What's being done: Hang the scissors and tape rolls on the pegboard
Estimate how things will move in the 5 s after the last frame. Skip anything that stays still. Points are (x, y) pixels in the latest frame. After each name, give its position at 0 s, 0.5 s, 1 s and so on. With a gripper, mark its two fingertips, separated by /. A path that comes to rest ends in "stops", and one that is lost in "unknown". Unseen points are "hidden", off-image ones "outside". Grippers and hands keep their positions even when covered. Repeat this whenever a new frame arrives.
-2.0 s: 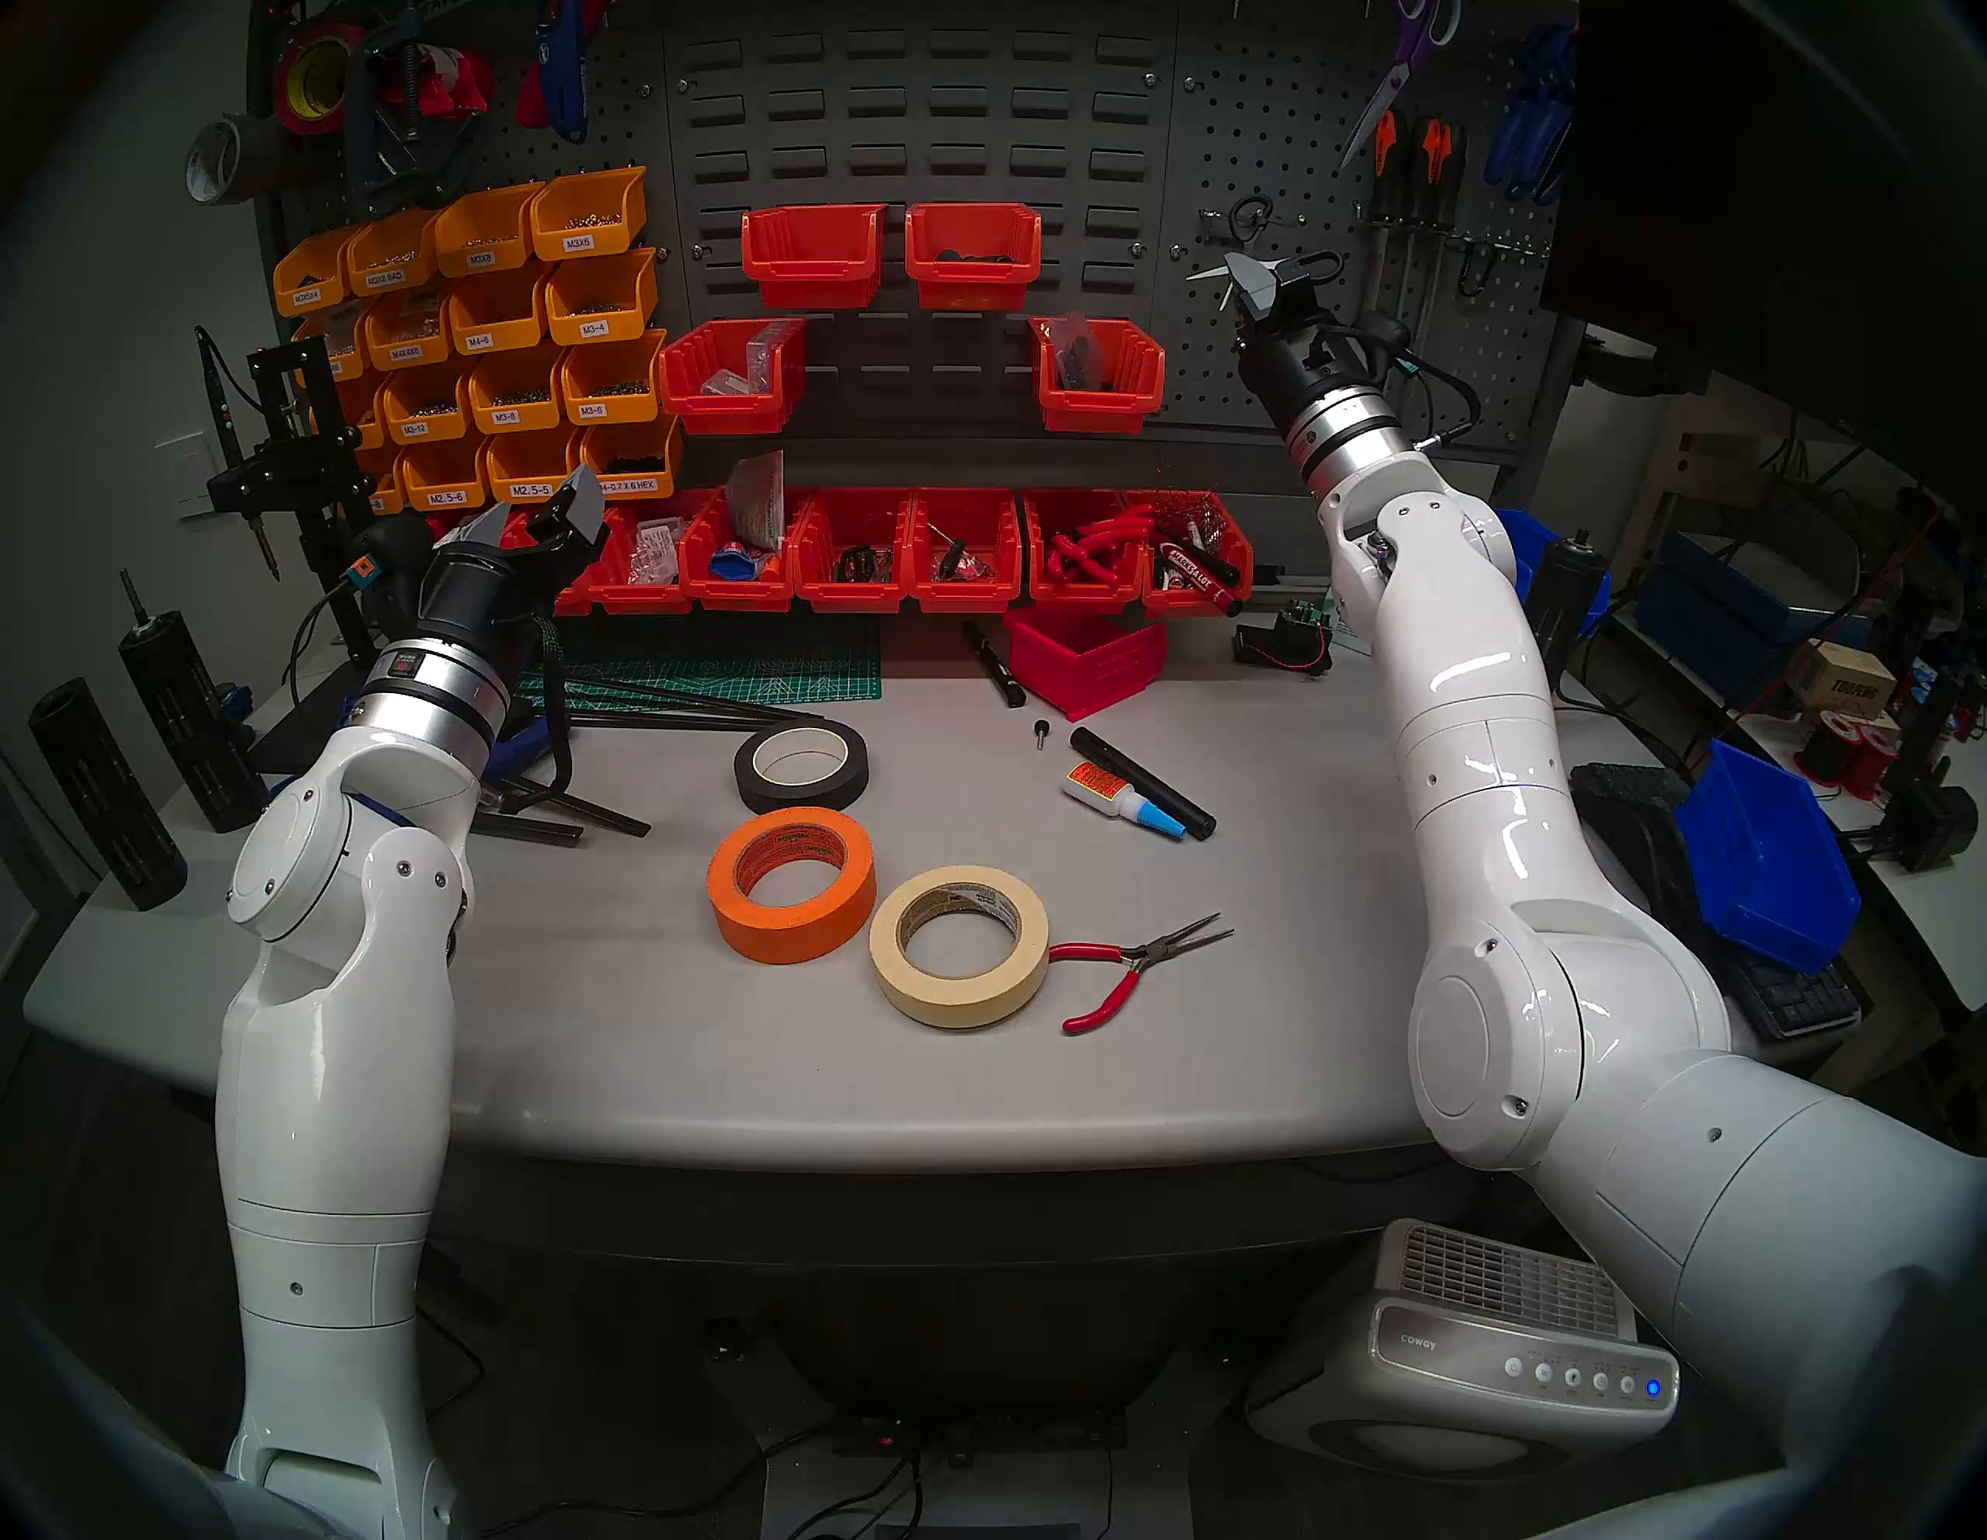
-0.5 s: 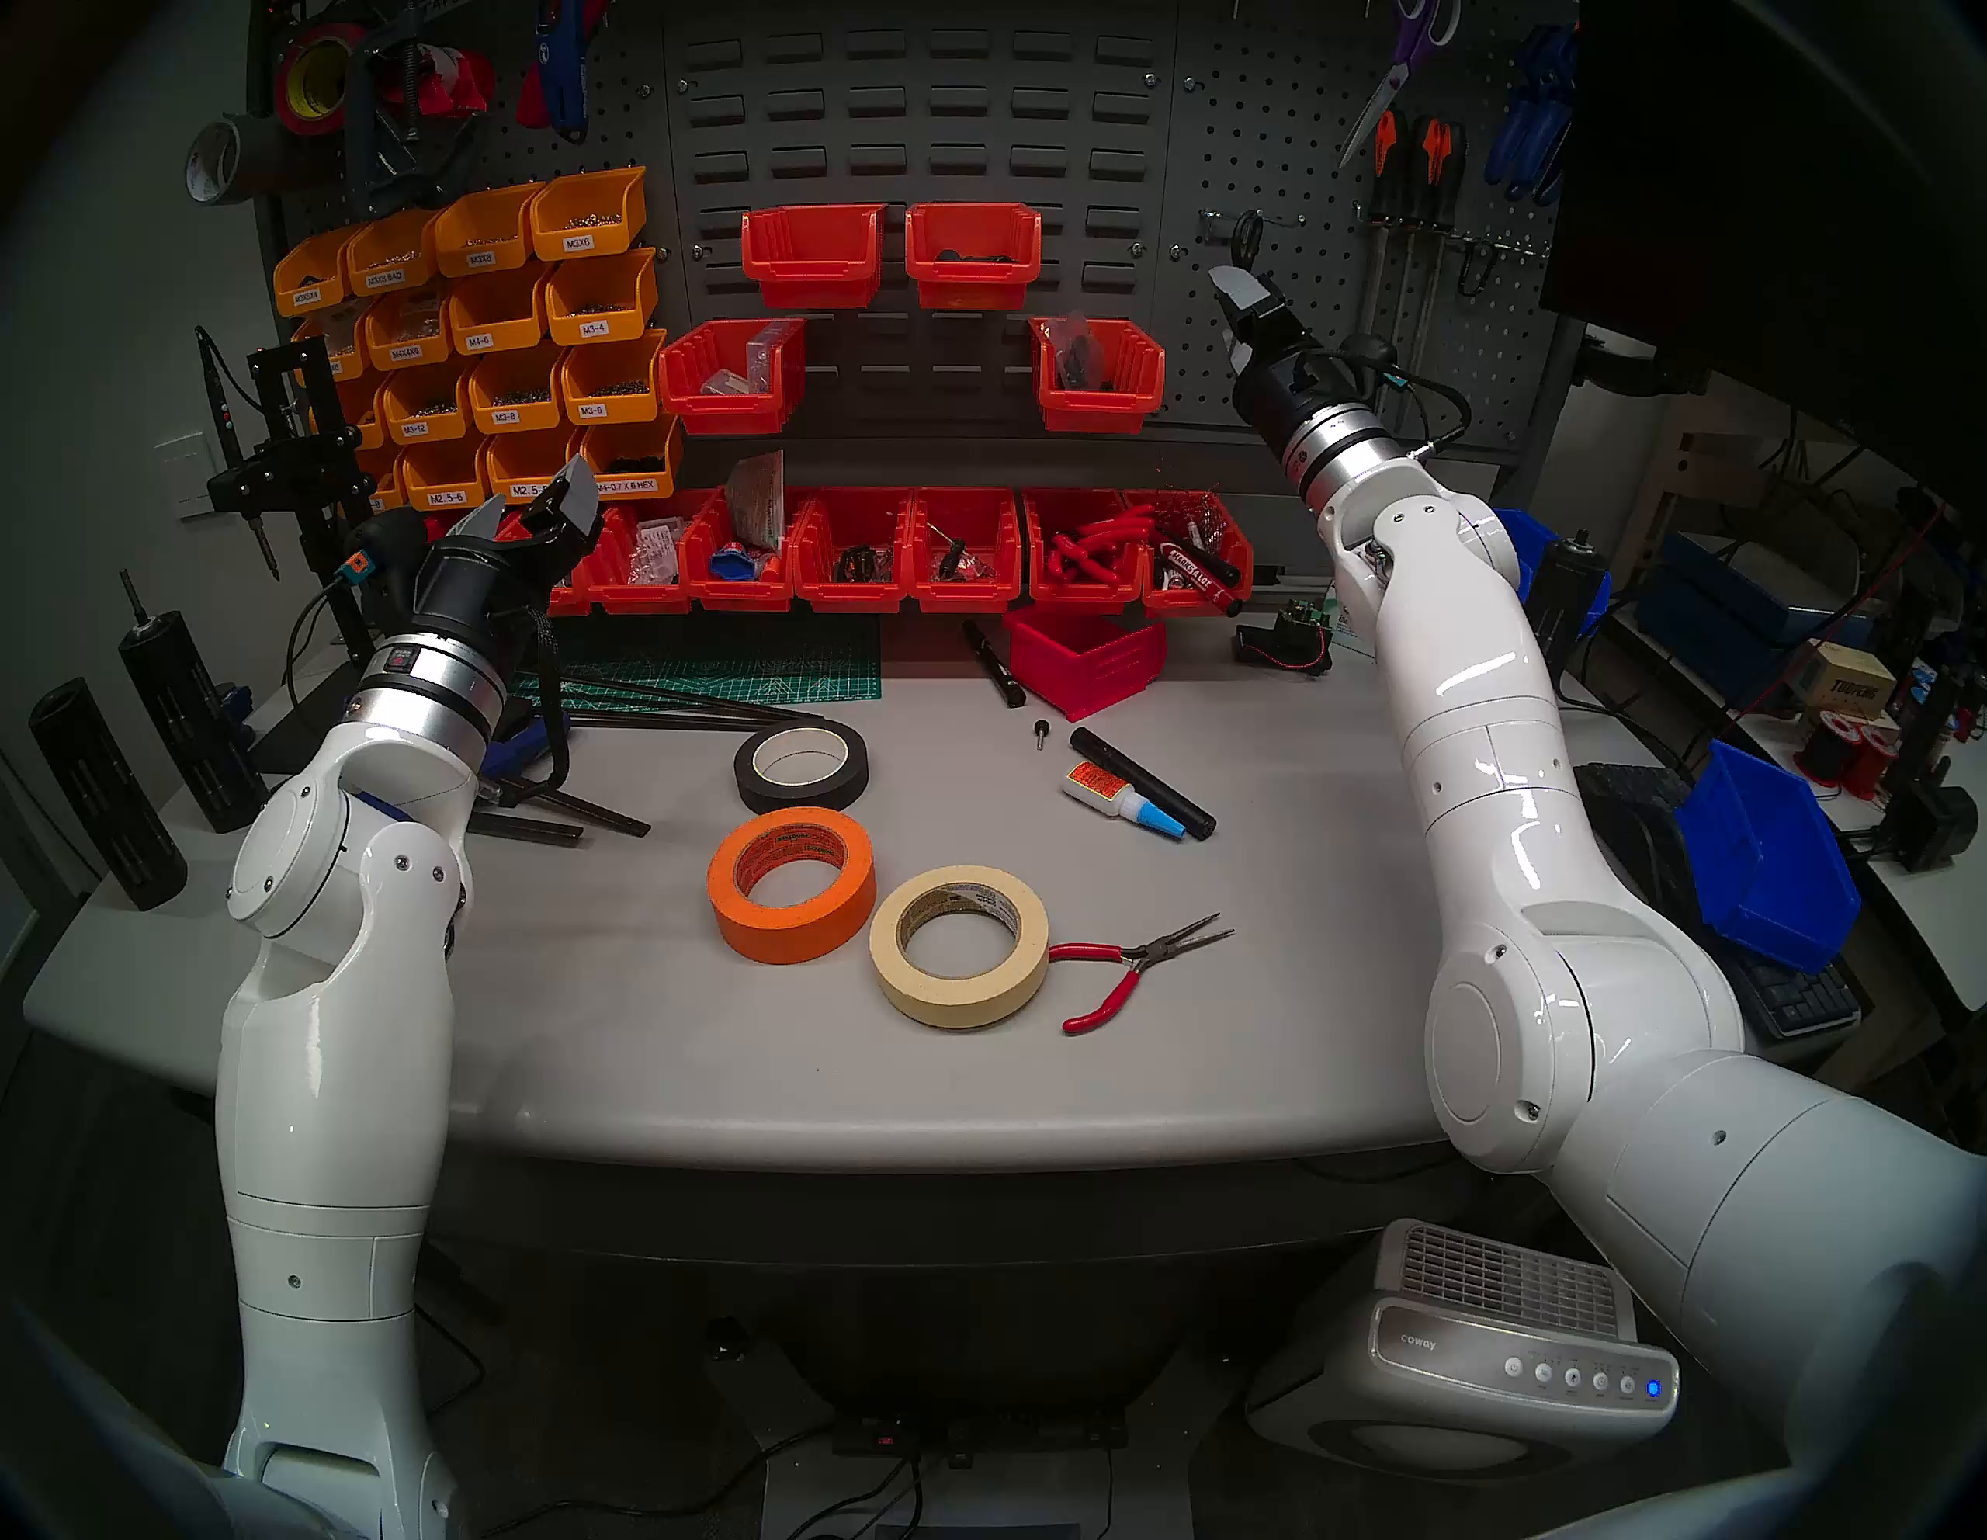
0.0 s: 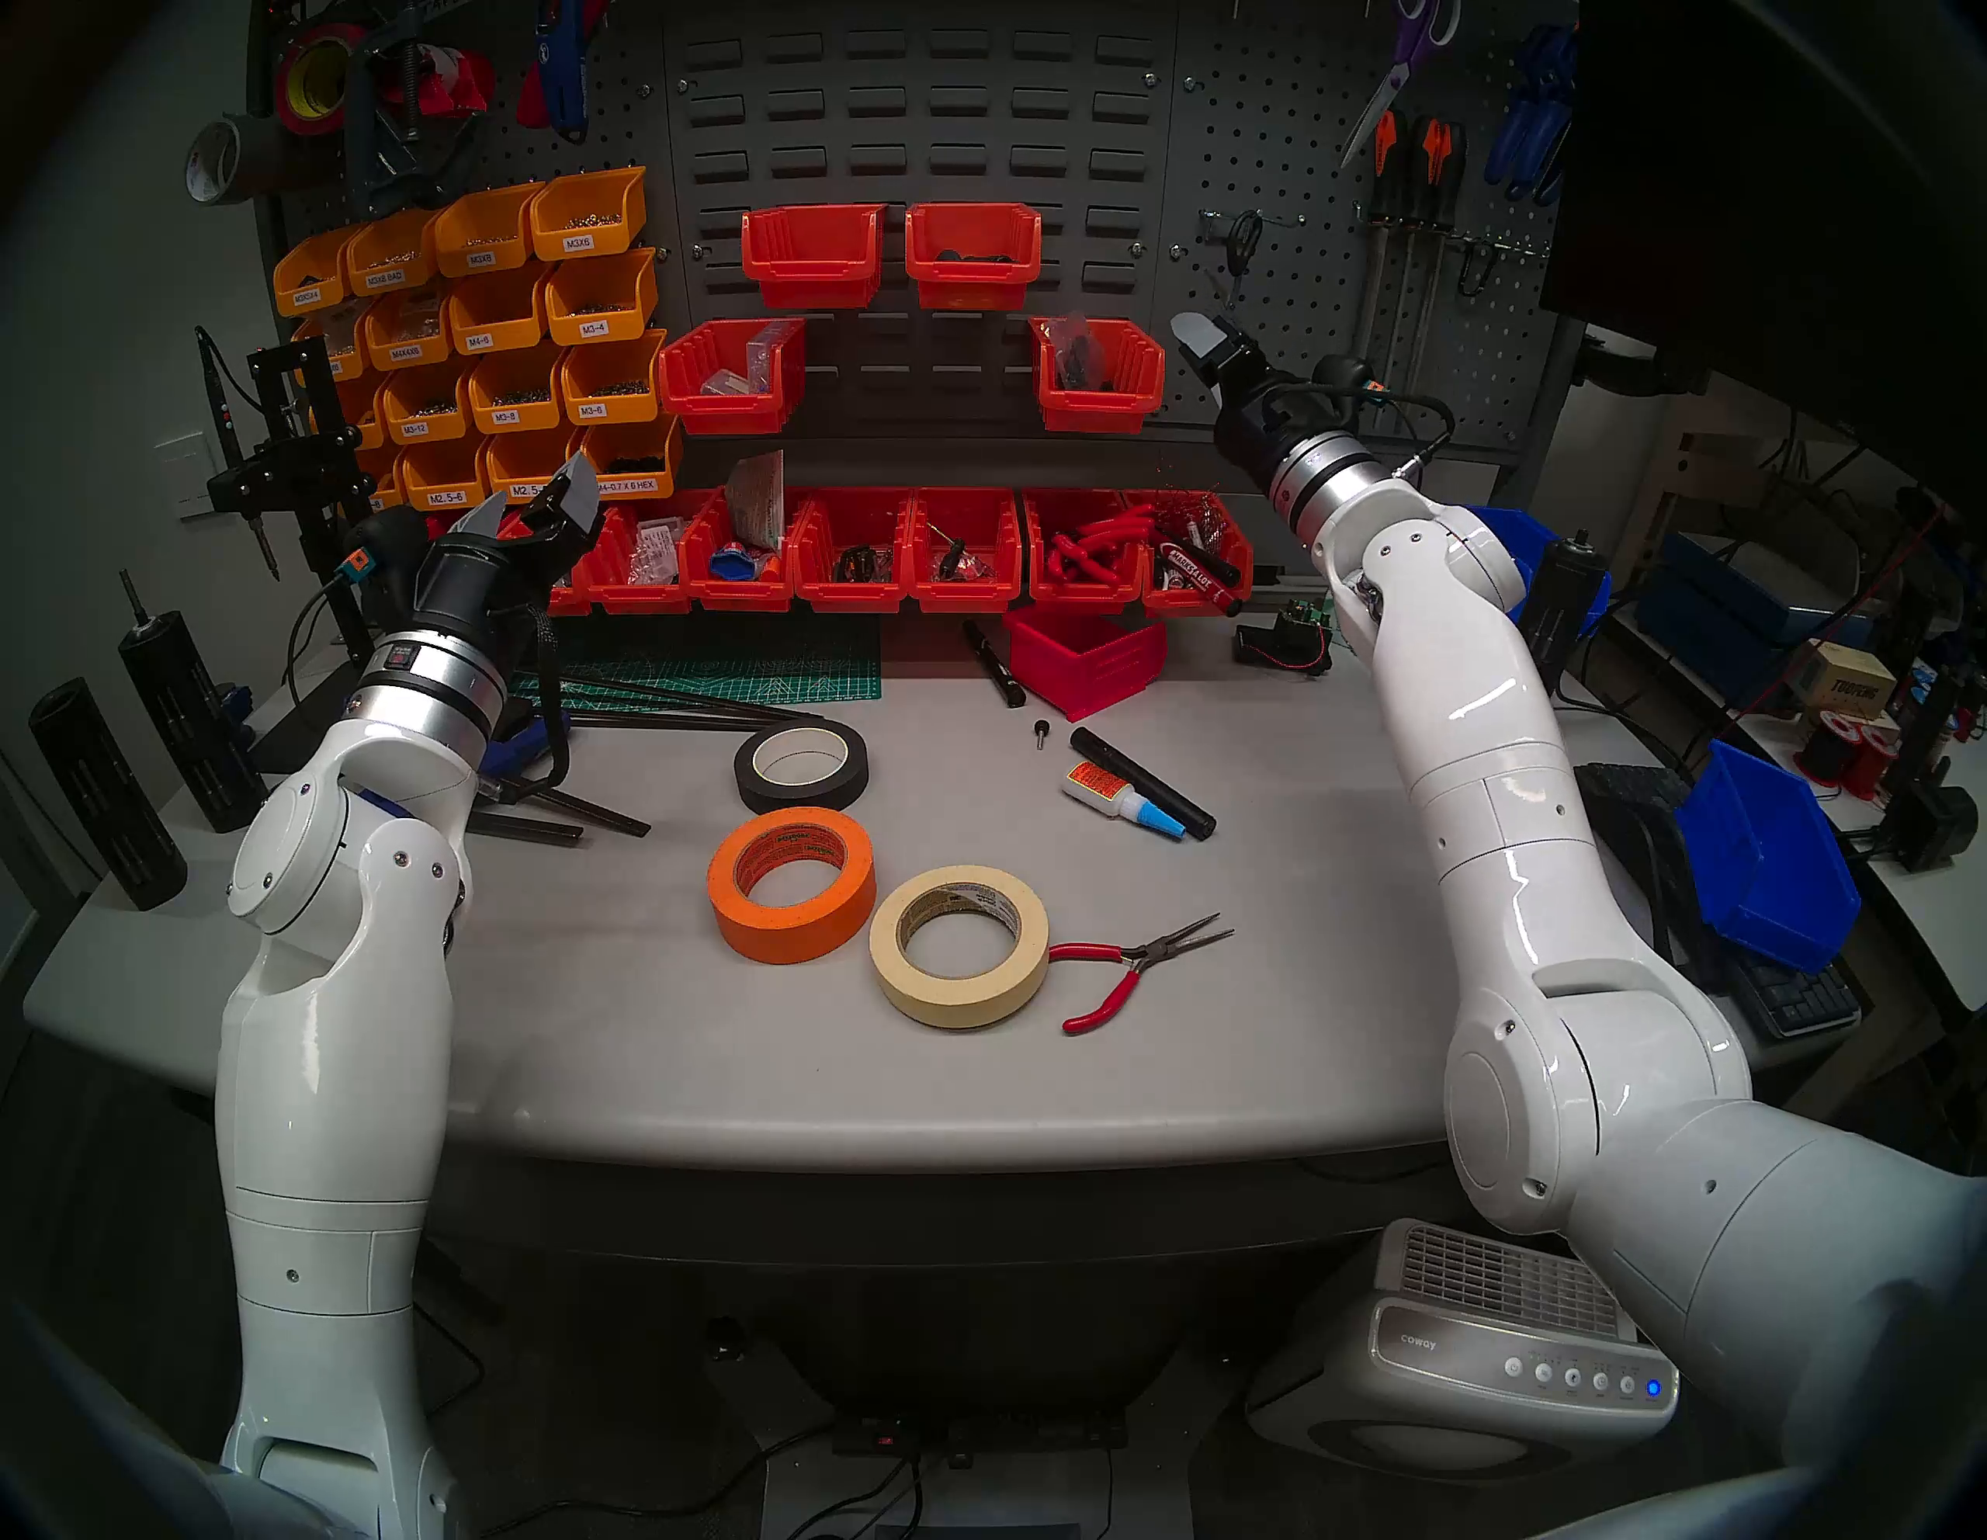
robot's left gripper: (476, 530)/(555, 492) (487, 529)/(565, 492) (496, 541)/(576, 508) (500, 549)/(580, 518) (501, 552)/(583, 522) (501, 554)/(582, 523) (499, 554)/(578, 521) (491, 554)/(570, 519) (481, 549)/(559, 513) stops
robot's right gripper: (1228, 388)/(1198, 332) (1243, 427)/(1203, 382) (1166, 444)/(1115, 425) (1103, 478)/(1048, 488) (1016, 591)/(965, 637) (1051, 703)/(1005, 766) (1094, 779)/(1042, 844) (1048, 806)/(1005, 870) (1038, 827)/(1003, 889) (1022, 832)/(994, 887) (998, 838)/(994, 847)

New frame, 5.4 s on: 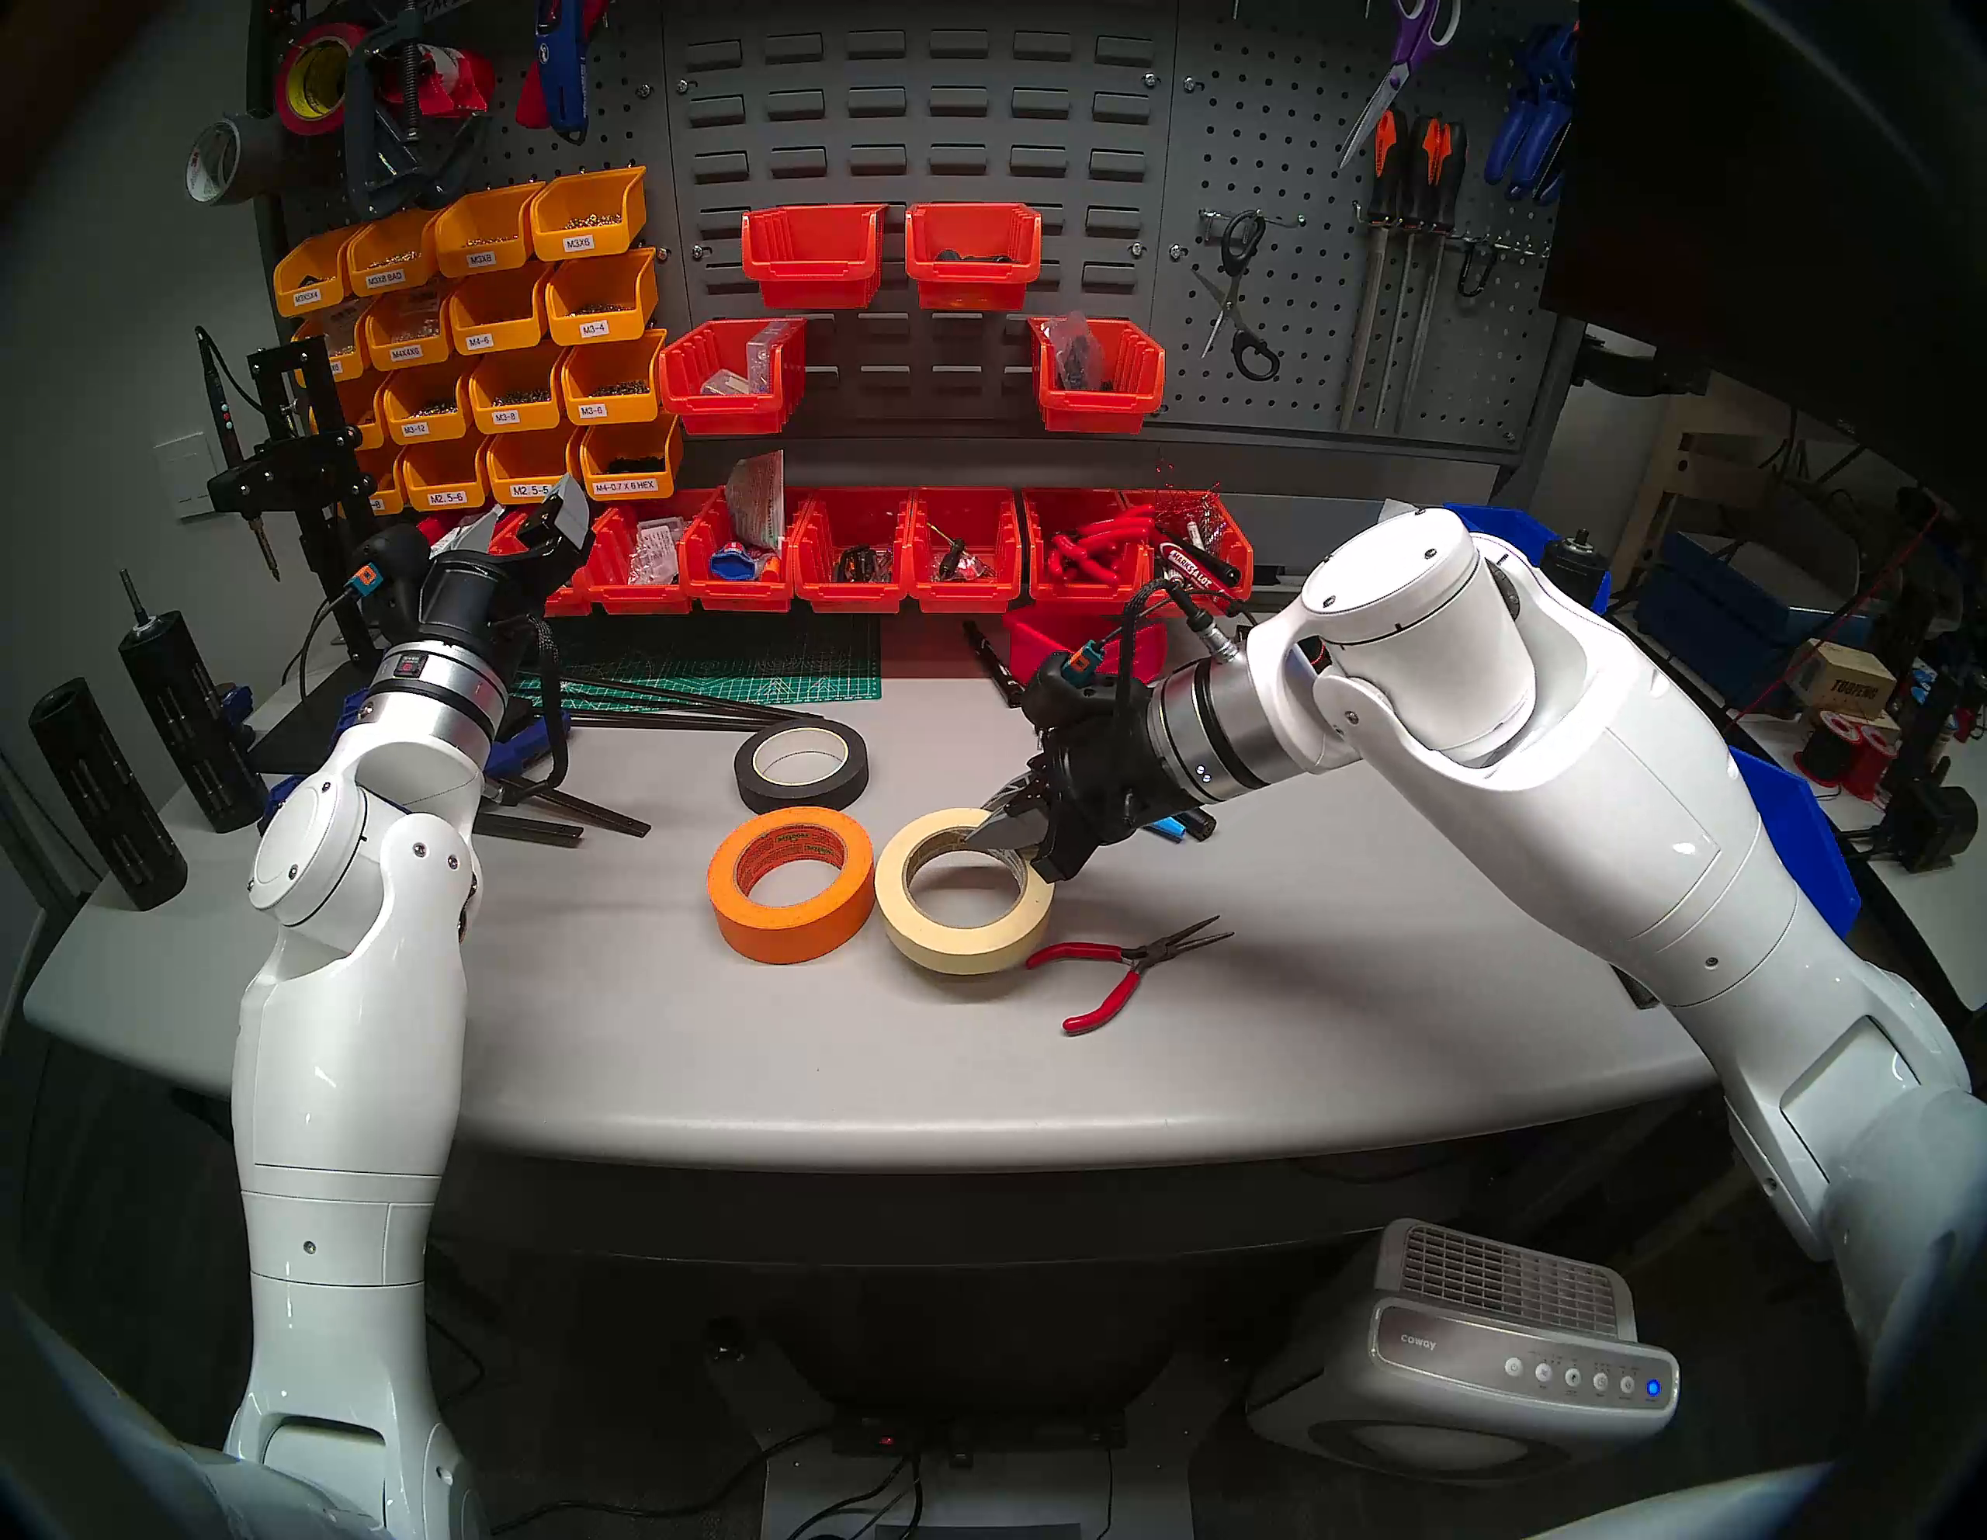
beige masking tape roll: (963, 891) (1000, 742) (1038, 581) (1077, 471) (1123, 423) (1174, 388) (1221, 352) (1256, 311) (1291, 269) (1313, 248) (1309, 228)
robot's right gripper: (1013, 814)/(1010, 821) (1059, 694)/(1056, 700) (1120, 520)/(1116, 525) (1184, 421)/(1178, 424) (1255, 369)/(1249, 371) (1296, 344)/(1290, 345) (1311, 370)/(1305, 370) (1364, 323)/(1358, 323) (1392, 292)/(1385, 290) (1383, 272)/(1377, 271) (1397, 248)/(1392, 246)

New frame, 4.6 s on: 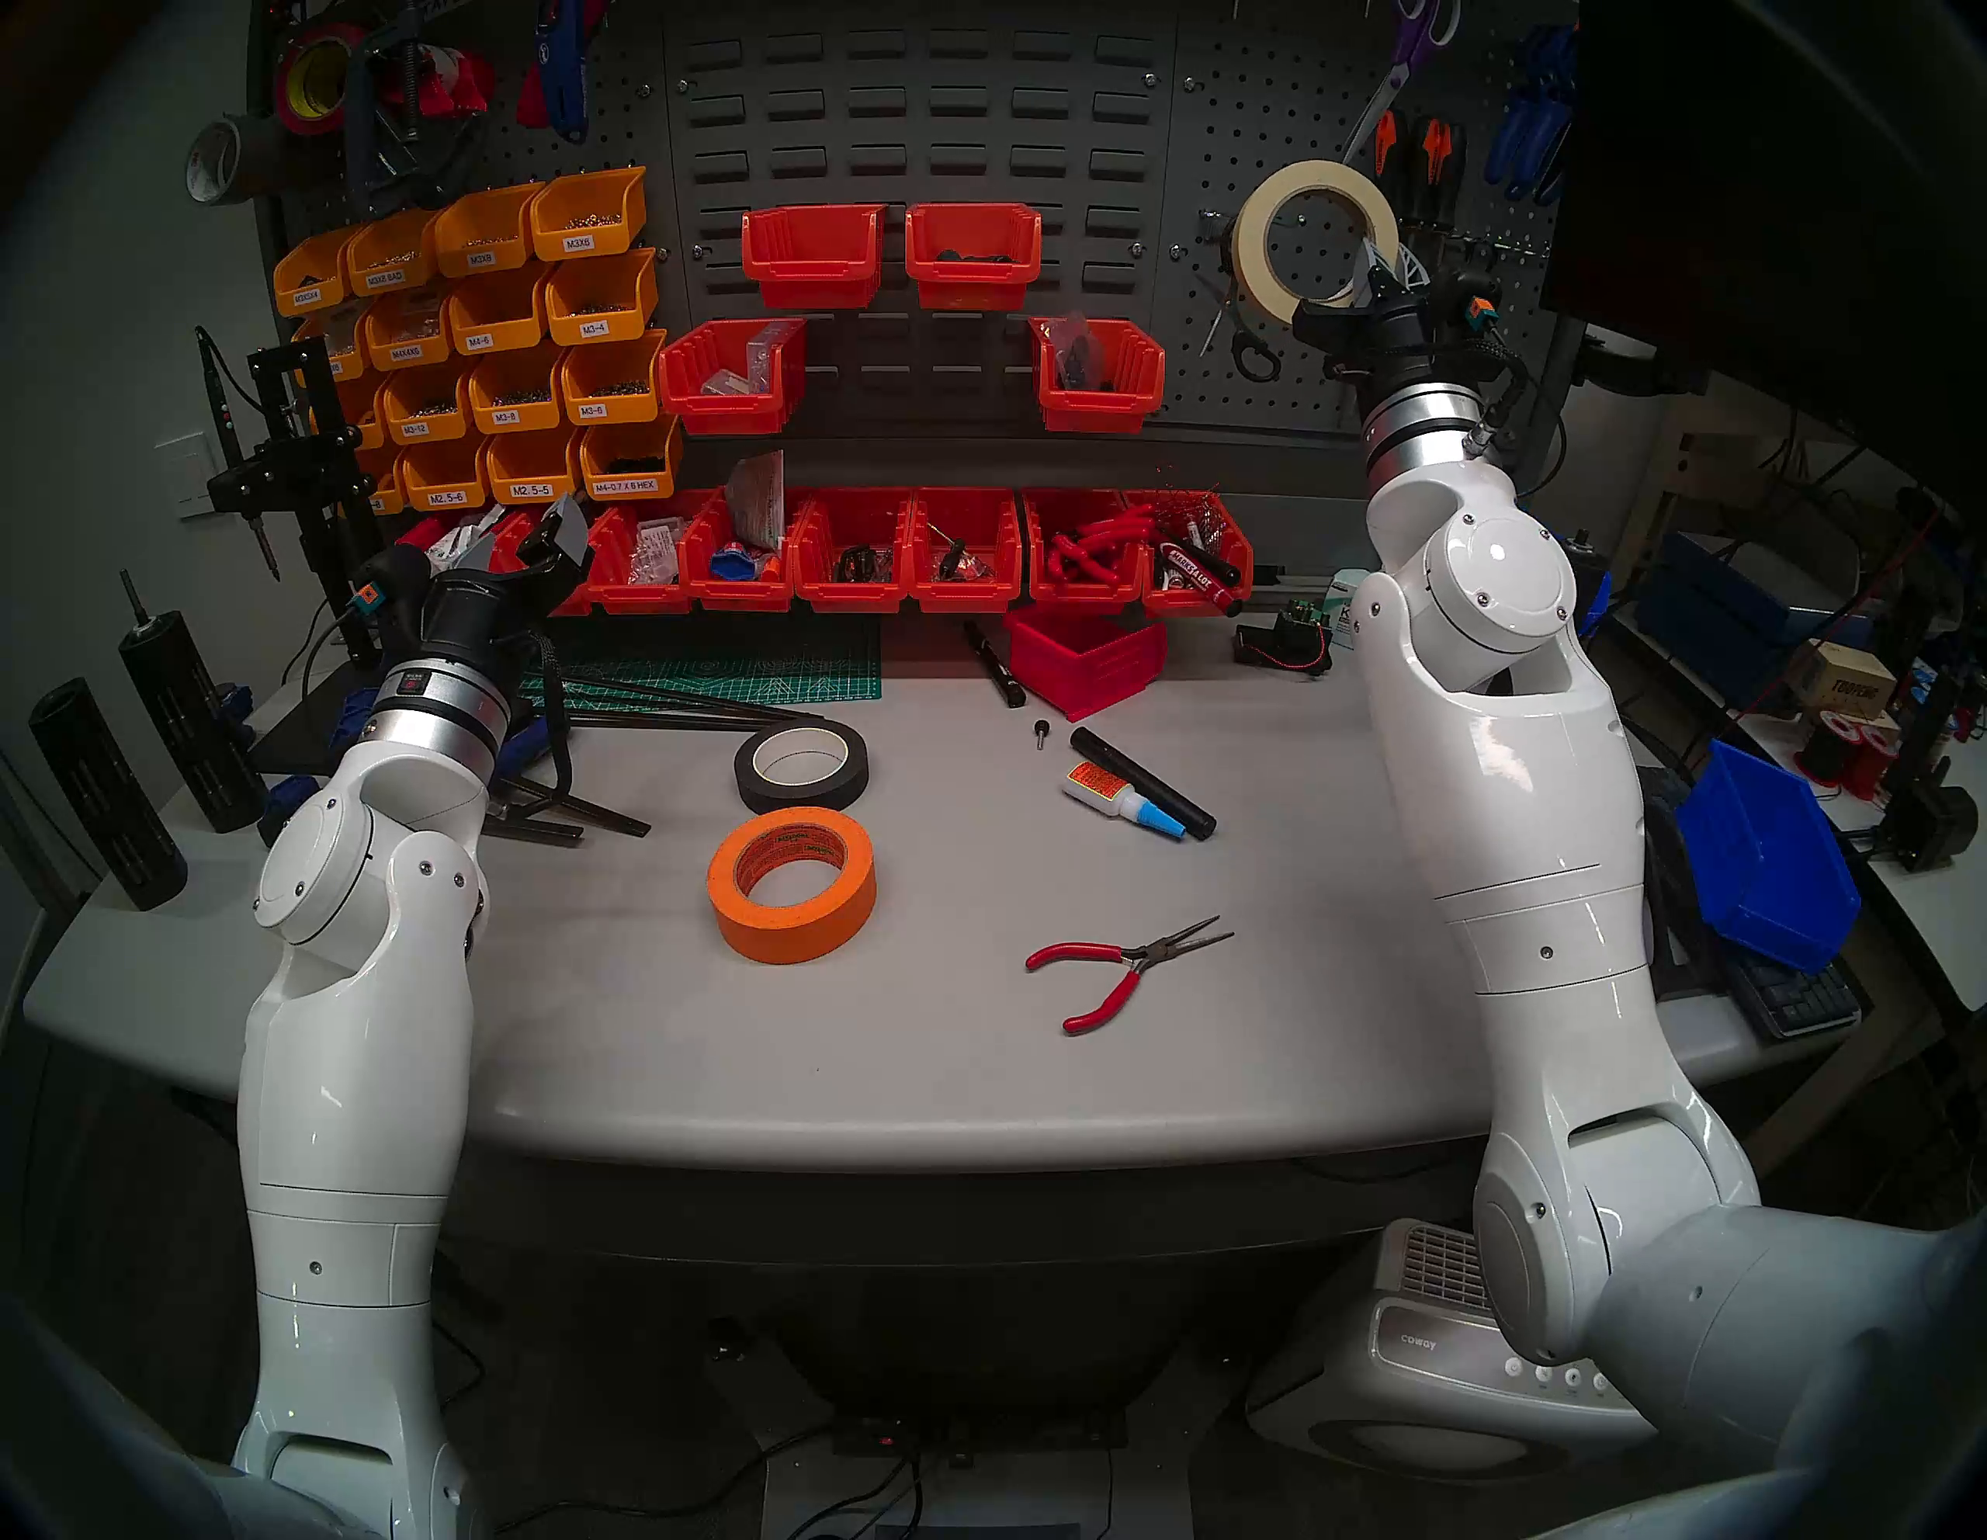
beige masking tape roll: (1316, 245) (1307, 224) (1270, 251) (1283, 258) (1288, 261) (1288, 253) (1279, 247) (1266, 241) (1276, 244) (1267, 255) (1257, 258)
robot's right gripper: (1391, 271)/(1385, 269) (1390, 249)/(1384, 247) (1348, 269)/(1343, 267) (1360, 269)/(1355, 267) (1359, 285)/(1354, 283) (1358, 275)/(1353, 273) (1358, 272)/(1353, 270) (1332, 255)/(1327, 254) (1341, 257)/(1336, 255) (1330, 281)/(1325, 280) (1313, 289)/(1309, 287)

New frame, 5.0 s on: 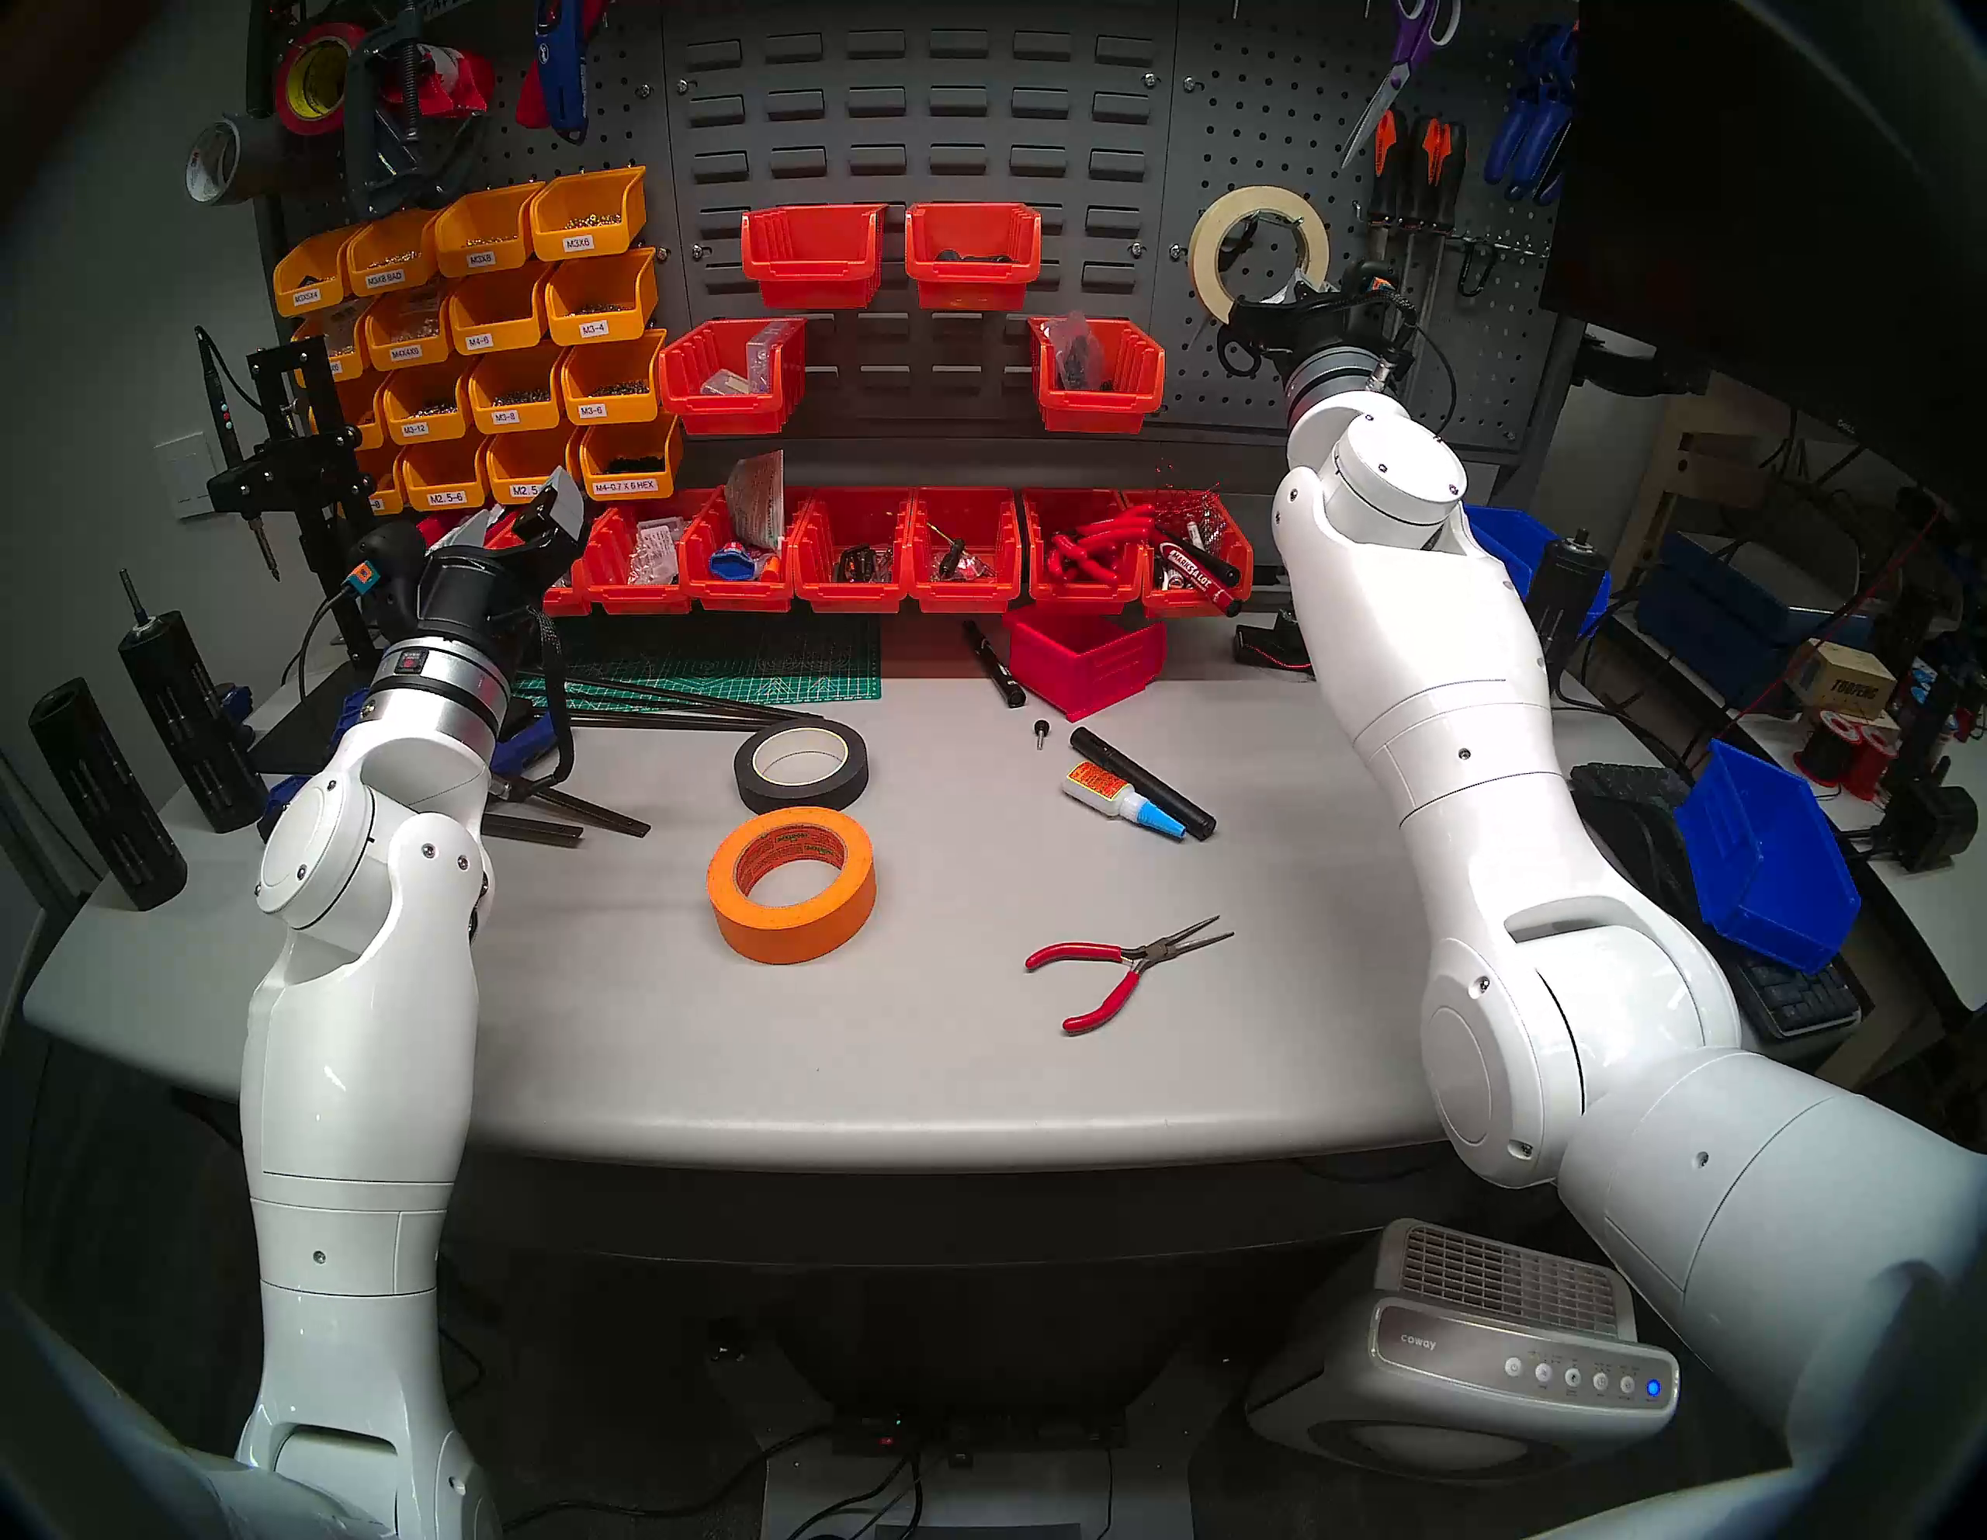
robot's left gripper: (464, 548)/(541, 506) (459, 548)/(537, 506) (458, 552)/(536, 509) (457, 555)/(534, 511) (469, 567)/(544, 524) (507, 571)/(581, 529) (524, 570)/(597, 530) (518, 566)/(592, 525) (512, 567)/(585, 526) (496, 572)/(572, 532) (492, 571)/(566, 530)
robot's right gripper: (1313, 289)/(1309, 287) (1303, 289)/(1299, 288) (1305, 298)/(1295, 294) (1315, 327)/(1278, 315) (1322, 324)/(1231, 301) (1261, 312)/(1163, 307) (1144, 366)/(1045, 386) (983, 494)/(896, 542) (915, 629)/(843, 694) (911, 744)/(850, 808) (919, 760)/(860, 821)

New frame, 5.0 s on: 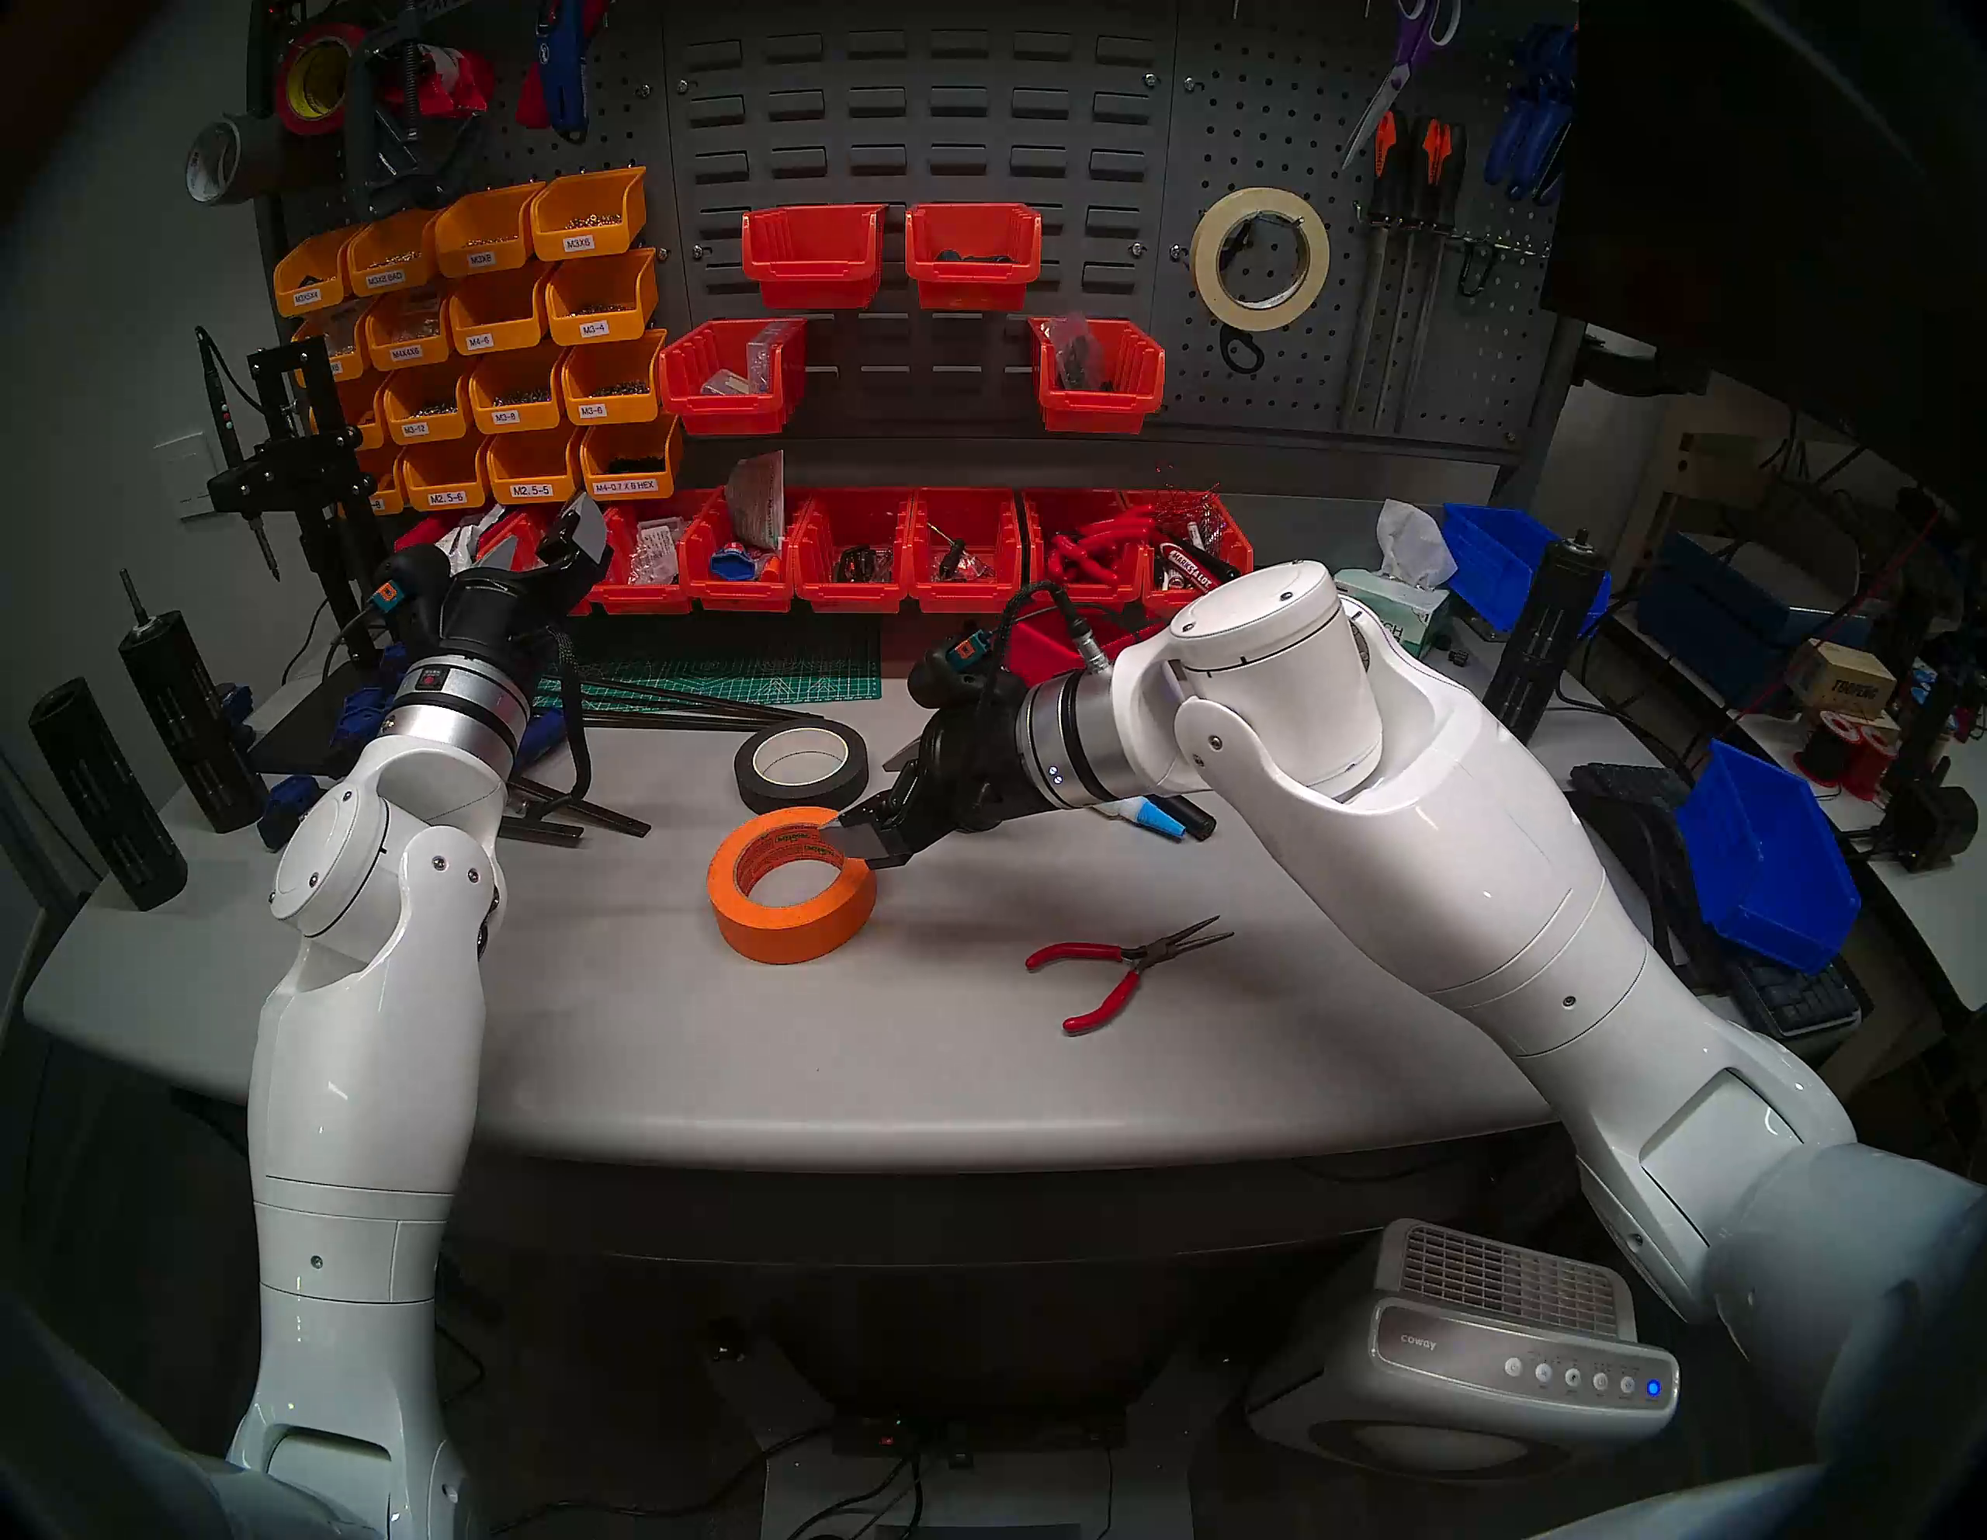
orange tape roll: (792, 885) (792, 885) (798, 885) (801, 882) (813, 872) (823, 786) (891, 655) (1018, 484) (1095, 436) (1171, 387) (1241, 338)
robot's right gripper: (919, 760)/(860, 821) (900, 780)/(844, 842) (867, 796)/(830, 843) (846, 804)/(827, 832) (851, 798)/(845, 807) (876, 713)/(870, 721) (961, 596)/(953, 603) (1102, 456)/(1092, 460) (1224, 403)/(1213, 404) (1297, 370)/(1285, 369) (1327, 350)/(1316, 348)

